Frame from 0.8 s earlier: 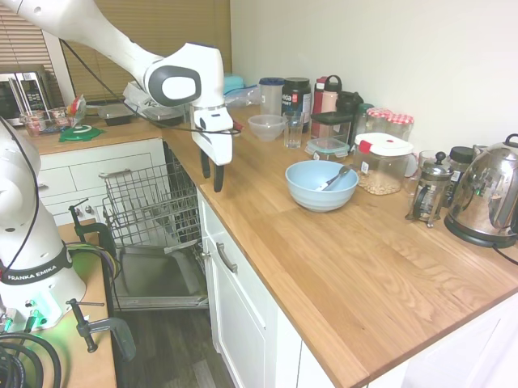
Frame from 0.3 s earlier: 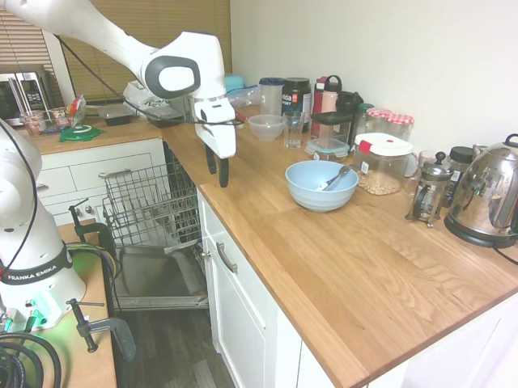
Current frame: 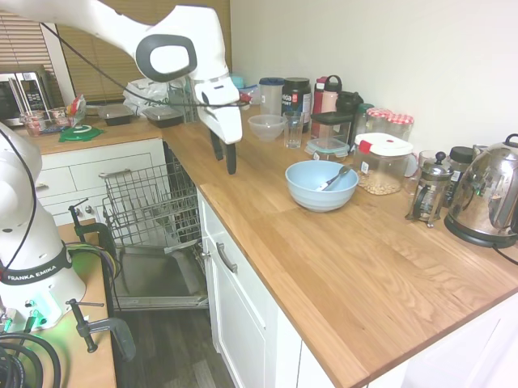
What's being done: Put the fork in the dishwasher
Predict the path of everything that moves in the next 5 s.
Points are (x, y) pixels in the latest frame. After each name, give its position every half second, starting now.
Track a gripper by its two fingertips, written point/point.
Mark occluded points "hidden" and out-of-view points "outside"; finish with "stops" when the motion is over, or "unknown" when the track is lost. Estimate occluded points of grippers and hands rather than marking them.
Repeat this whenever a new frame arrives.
silver metal fork: (334, 178) (334, 178) (334, 178) (334, 178) (332, 179) (328, 180) (326, 180) (317, 166) (275, 136) (216, 114) (185, 140)
gripper: (232, 171)/(221, 158) (279, 150)/(264, 137) (311, 174)/(296, 160) (323, 200)/(308, 184) (325, 197)/(312, 184) (321, 191)/(313, 183) (317, 188)/(315, 186) (317, 177)/(316, 177) (288, 129)/(288, 129) (200, 107)/(200, 107) (152, 132)/(151, 132)

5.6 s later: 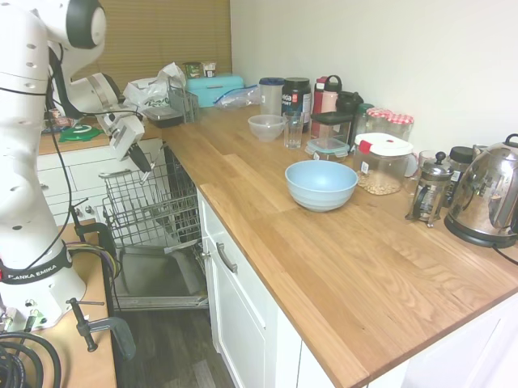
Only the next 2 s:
silver metal fork: (148, 172) (155, 182) (161, 192) (160, 194) (159, 199)
gripper: (149, 165)/(148, 165) (154, 173)/(154, 173) (163, 181)/(163, 181) (161, 187)/(161, 187) (157, 181)/(156, 183)

